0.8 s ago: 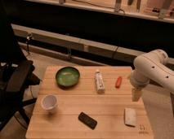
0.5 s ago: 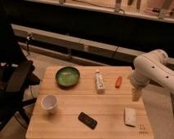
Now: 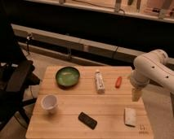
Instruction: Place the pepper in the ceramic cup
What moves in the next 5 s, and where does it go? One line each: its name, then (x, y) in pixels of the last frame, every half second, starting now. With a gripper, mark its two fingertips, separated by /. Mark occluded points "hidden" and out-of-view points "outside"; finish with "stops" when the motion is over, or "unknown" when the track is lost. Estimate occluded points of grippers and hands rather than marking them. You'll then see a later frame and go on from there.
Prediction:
robot's right gripper: (134, 100)/(129, 80) (134, 100)/(129, 80) (134, 100)/(129, 80) (134, 100)/(129, 80) (133, 96)/(127, 78) (132, 95)/(126, 76) (131, 93)/(124, 76) (130, 92)/(123, 75) (130, 91)/(122, 74) (129, 91)/(122, 74) (129, 90)/(120, 74)

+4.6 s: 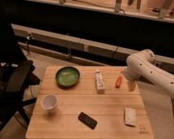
robot's right gripper: (129, 90)/(121, 74) (129, 90)/(121, 75) (129, 90)/(119, 75) (129, 90)/(119, 75) (128, 89)/(118, 75) (127, 89)/(117, 75) (126, 89)/(116, 76) (125, 89)/(115, 76) (125, 89)/(115, 76) (124, 89)/(114, 76) (123, 88)/(113, 76)

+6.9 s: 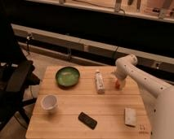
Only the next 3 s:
robot's right gripper: (121, 88)/(112, 75) (121, 87)/(112, 75) (121, 87)/(112, 75) (122, 88)/(114, 76) (121, 88)/(114, 79) (118, 85)/(116, 82) (117, 84)/(116, 83)

